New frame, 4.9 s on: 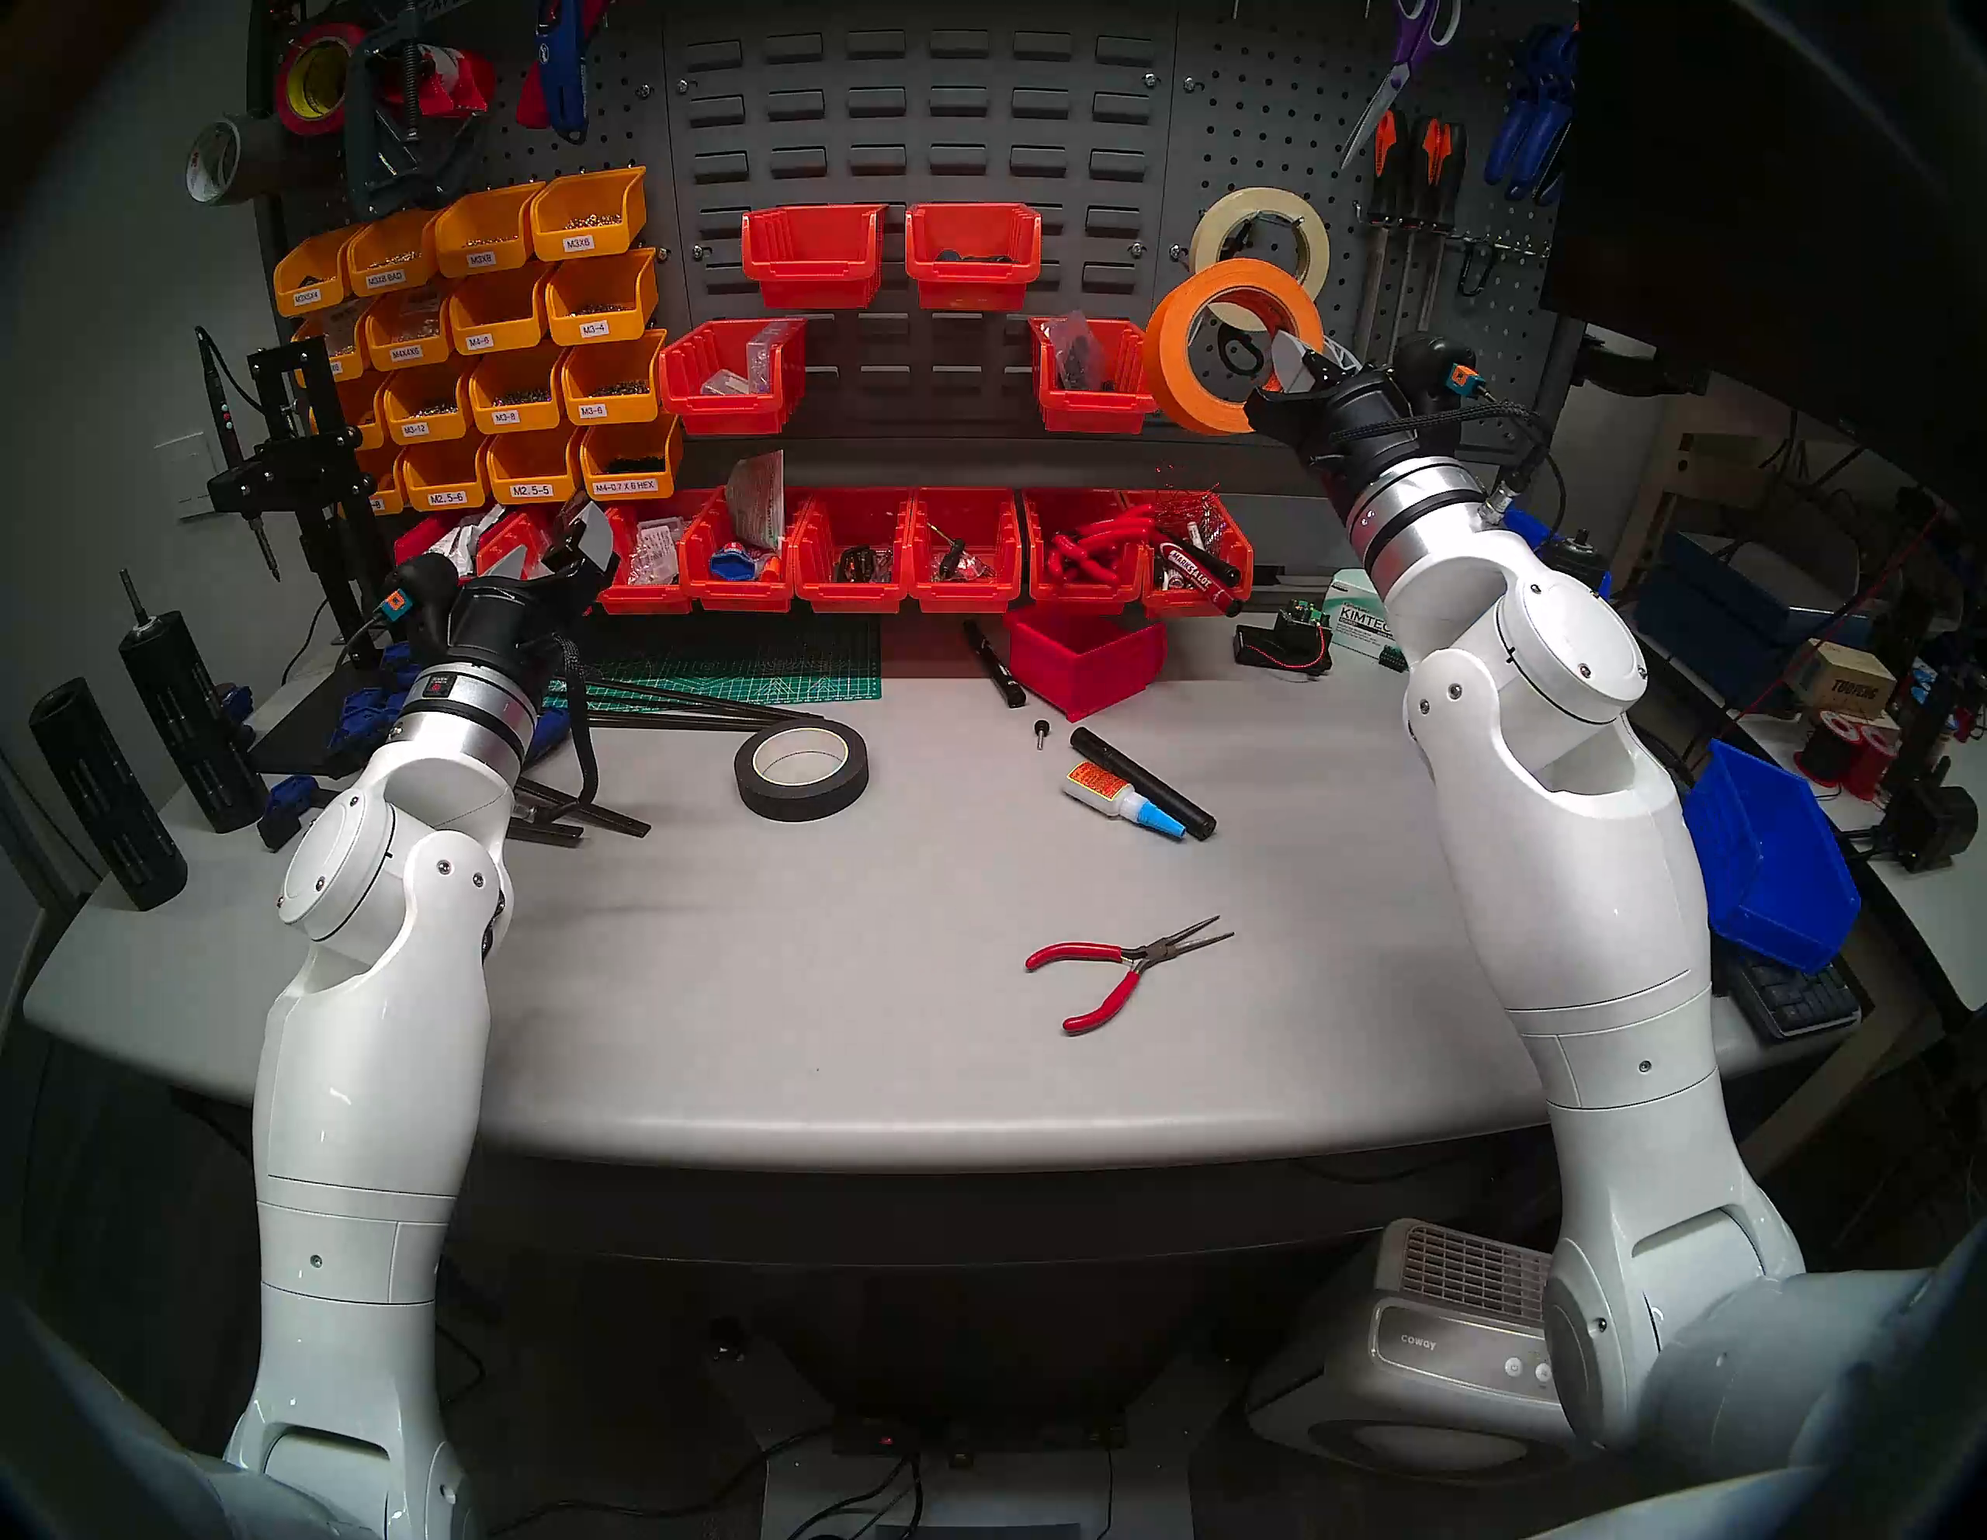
orange tape roll: (1233, 348) (1273, 301) (1288, 258) (1298, 239) (1313, 239) (1305, 245) (1285, 247) (1280, 243) (1282, 240) (1282, 251) (1265, 248)
robot's left gripper: (501, 581)/(573, 538) (496, 584)/(568, 541) (488, 589)/(560, 545) (483, 595)/(555, 551) stops
robot's right gripper: (1319, 361)/(1308, 359) (1357, 315)/(1346, 312) (1371, 276)/(1360, 272) (1375, 255)/(1364, 251) (1394, 255)/(1384, 250) (1376, 266)/(1367, 261) (1357, 272)/(1348, 267) (1342, 252)/(1333, 246) (1345, 253)/(1336, 248) (1348, 275)/(1339, 269) (1326, 267)/(1318, 264)

